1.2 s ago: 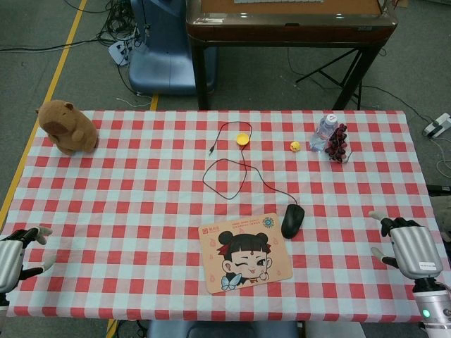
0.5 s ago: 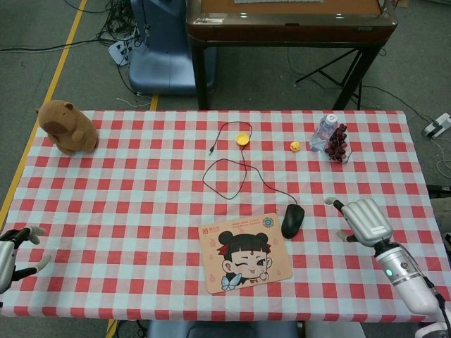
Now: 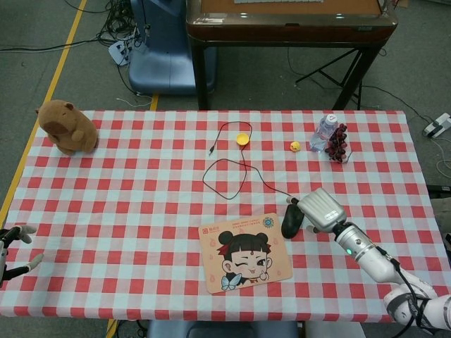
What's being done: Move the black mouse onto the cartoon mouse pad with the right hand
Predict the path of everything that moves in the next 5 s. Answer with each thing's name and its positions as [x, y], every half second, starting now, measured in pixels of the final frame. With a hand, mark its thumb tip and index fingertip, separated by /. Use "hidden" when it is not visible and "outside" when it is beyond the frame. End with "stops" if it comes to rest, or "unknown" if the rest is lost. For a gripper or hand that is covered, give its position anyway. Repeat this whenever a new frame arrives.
black wired mouse: [292, 221] [292, 221] [292, 221] [292, 221] [294, 222] [295, 223] [287, 224] [266, 237] [256, 246] [250, 250] [247, 251]
left robot hand: [42, 255]/[36, 230] [42, 255]/[36, 230] [43, 255]/[37, 230] [43, 255]/[37, 230] [43, 255]/[37, 230] [43, 255]/[36, 230] [40, 254]/[33, 229] [31, 252]/[23, 227] [28, 252]/[19, 227] [29, 252]/[19, 227] [32, 253]/[23, 228]
right robot hand: [308, 227]/[288, 200] [304, 228]/[285, 207] [303, 229]/[286, 212] [302, 231]/[285, 214] [301, 231]/[285, 216] [300, 231]/[284, 215] [294, 233]/[277, 217] [273, 244]/[254, 232] [264, 253]/[243, 245] [260, 257]/[232, 248] [266, 253]/[242, 241]

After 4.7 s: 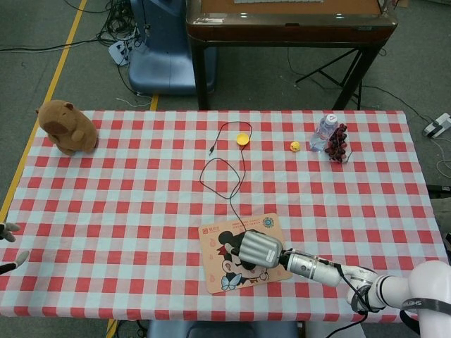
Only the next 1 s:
left robot hand: [29, 252]/[20, 227] [33, 253]/[26, 229] [45, 256]/[40, 232]
right robot hand: [259, 258]/[226, 246] [271, 251]/[253, 237] [321, 242]/[310, 218]

